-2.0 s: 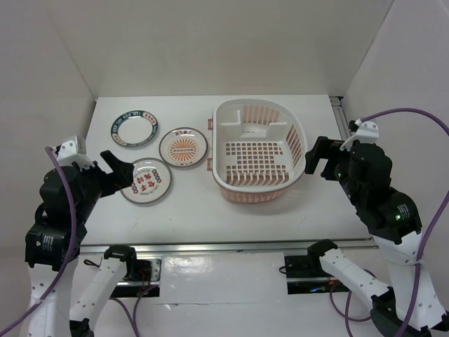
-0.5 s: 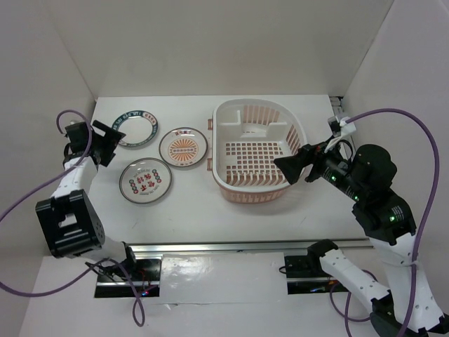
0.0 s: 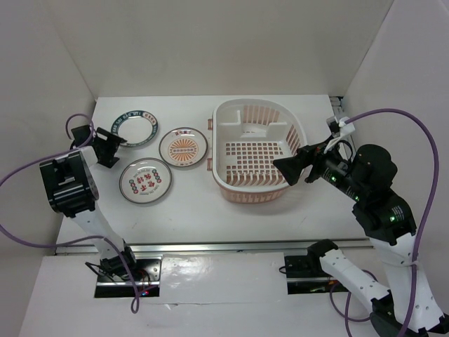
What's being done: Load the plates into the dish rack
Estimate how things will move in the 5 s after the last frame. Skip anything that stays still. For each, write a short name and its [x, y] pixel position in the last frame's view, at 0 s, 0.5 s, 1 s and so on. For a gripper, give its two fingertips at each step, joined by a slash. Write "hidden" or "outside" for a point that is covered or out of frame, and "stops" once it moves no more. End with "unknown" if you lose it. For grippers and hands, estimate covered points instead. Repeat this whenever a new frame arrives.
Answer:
white plate with green rim: [134, 128] [134, 128] [139, 127] [144, 125] [153, 104] [169, 124] [184, 141] [191, 144] [196, 142] [212, 137] [246, 126]
robot's left gripper: [117, 158]/[125, 140] [119, 144]/[123, 134] [121, 141]/[122, 139] [128, 136]/[128, 134] [116, 98]/[118, 97] [144, 135]/[145, 135] [154, 141]/[155, 141] [164, 142]/[164, 142] [163, 142]/[164, 142] [158, 143]/[169, 143] [146, 157]/[163, 154]
robot's right gripper: [274, 159]/[296, 149] [273, 157]/[296, 147] [274, 156]/[296, 146] [272, 153]/[295, 146] [263, 152]/[283, 145] [250, 134]/[267, 121] [239, 136]/[253, 125] [201, 150]/[211, 140] [208, 140]/[209, 139] [226, 136]/[228, 135] [267, 124]/[269, 124]

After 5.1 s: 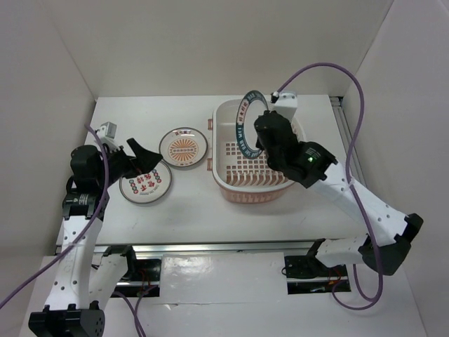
white plate with green rim: [253, 124] [255, 135] [248, 150] [246, 157] [245, 162] [244, 163] [240, 164] [237, 164] [236, 164] hidden hidden
robot's left gripper: [143, 159]/[161, 155] [139, 162]/[157, 157] [139, 162]/[157, 157] [139, 163]/[157, 157] [139, 163]/[157, 158] [139, 163]/[157, 158] [139, 163]/[157, 158] [139, 163]/[157, 158] [139, 163]/[157, 158] [136, 163]/[155, 157] [133, 189]/[149, 173]
robot's right gripper: [265, 129]/[267, 129] [264, 138]/[267, 138] [257, 151]/[259, 152] [256, 159]/[258, 159] [255, 165]/[257, 165] [253, 166]/[255, 166] [250, 167]/[252, 167] [242, 170]/[250, 170] [233, 170]/[250, 170] [225, 160]/[252, 161] [215, 157]/[246, 152]

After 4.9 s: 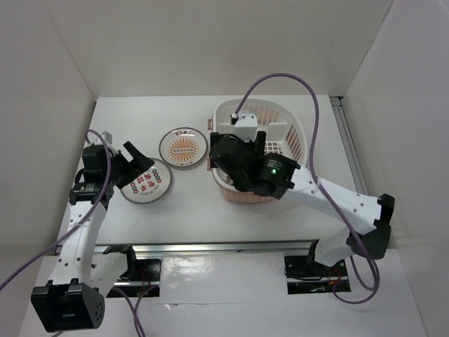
white plate with red characters: [145, 180] [145, 180] [145, 180] [145, 180] [146, 180] [134, 177] [141, 160] [183, 157] [188, 157] [201, 139] [237, 117]
robot's left gripper: [135, 174]/[152, 161] [133, 215]/[144, 195] [136, 213]/[142, 196] [135, 207]/[139, 196] [136, 202]/[136, 199] [121, 198]/[122, 196] [123, 174]/[124, 172] [156, 165]/[158, 165] [159, 162]/[160, 162] [148, 161]/[162, 159] [130, 171]/[151, 163]
robot's right gripper: [218, 150]/[248, 148] [220, 167]/[250, 158] [222, 170]/[252, 160] [217, 171]/[246, 160] [216, 174]/[245, 162] [212, 174]/[240, 161] [195, 143]/[220, 128] [197, 129]/[218, 114] [204, 146]/[212, 139] [216, 134]/[216, 134] [273, 118]/[274, 118]

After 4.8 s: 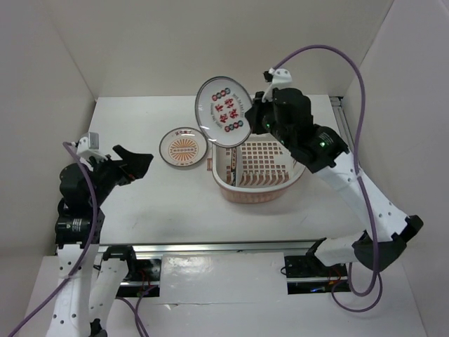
white plate with red characters: [224, 112] [254, 125] [264, 142] [259, 150] [255, 157] [252, 161] hidden hidden hidden hidden [250, 164]
robot's left gripper: [133, 160]/[151, 154] [130, 175]/[151, 168] [130, 175]/[151, 168] [130, 175]/[151, 168] [130, 175]/[151, 168] [130, 175]/[151, 168] [131, 175]/[152, 168] [131, 175]/[152, 168] [131, 175]/[152, 168] [131, 175]/[152, 168] [147, 180]/[164, 169]
robot's right gripper: [247, 114]/[248, 114] [284, 130]/[285, 130] [278, 149]/[279, 149] [272, 155]/[273, 155] [269, 159]/[270, 159] [265, 163]/[266, 163] [264, 166]/[265, 166] [257, 169]/[262, 170] [251, 171]/[262, 173] [247, 164]/[265, 167] [232, 153]/[263, 152]

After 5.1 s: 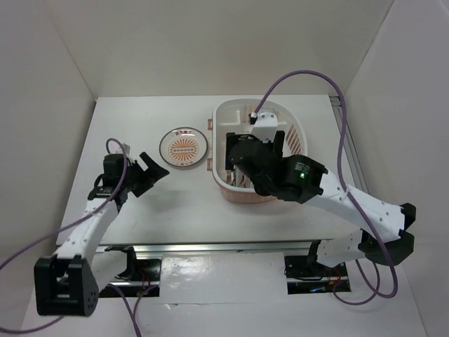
plate with orange sunburst: [183, 147] [183, 147] [184, 146] [168, 135] [160, 136] [180, 155] [189, 162] [203, 144] [261, 124] hidden hidden
robot's left gripper: [152, 184]/[167, 171] [166, 175]/[174, 160] [172, 162]/[173, 160] [158, 160]/[159, 159] [141, 153]/[142, 153] [160, 172]/[161, 172] [163, 170]/[164, 170] [150, 158]/[164, 161] [132, 172]/[153, 166] stops
robot's right gripper: [232, 150]/[263, 149] [232, 154]/[262, 145] [224, 160]/[253, 149] [220, 164]/[247, 151] [200, 152]/[224, 132] [203, 140]/[218, 124] [207, 144]/[211, 139] [208, 143]/[209, 142] [285, 117]/[286, 117] [305, 135]/[306, 135] [289, 144]/[290, 144]

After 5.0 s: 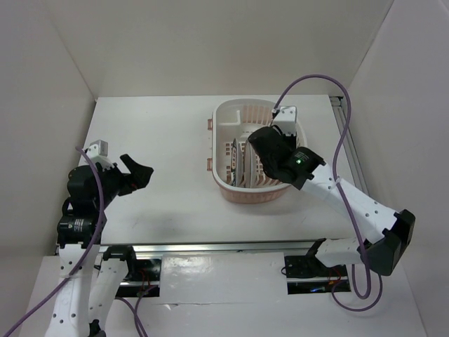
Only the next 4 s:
plate with orange sunburst: hidden [270, 155] [268, 157] [266, 160] hidden hidden [263, 165] stops
robot's left gripper: [131, 174]/[151, 168] [131, 174]/[151, 168] [131, 174]/[151, 168] [131, 174]/[151, 168] [131, 174]/[151, 168] [131, 174]/[151, 168] [129, 177]/[150, 171] [116, 183]/[140, 175] [107, 180]/[132, 172]
robot's right gripper: [289, 144]/[290, 144] [286, 154]/[287, 154] [284, 155]/[284, 155] [279, 159]/[280, 159] [267, 164]/[276, 164] [259, 162]/[277, 162] [257, 161]/[287, 161] [304, 169]/[335, 171] [313, 171]/[345, 172]

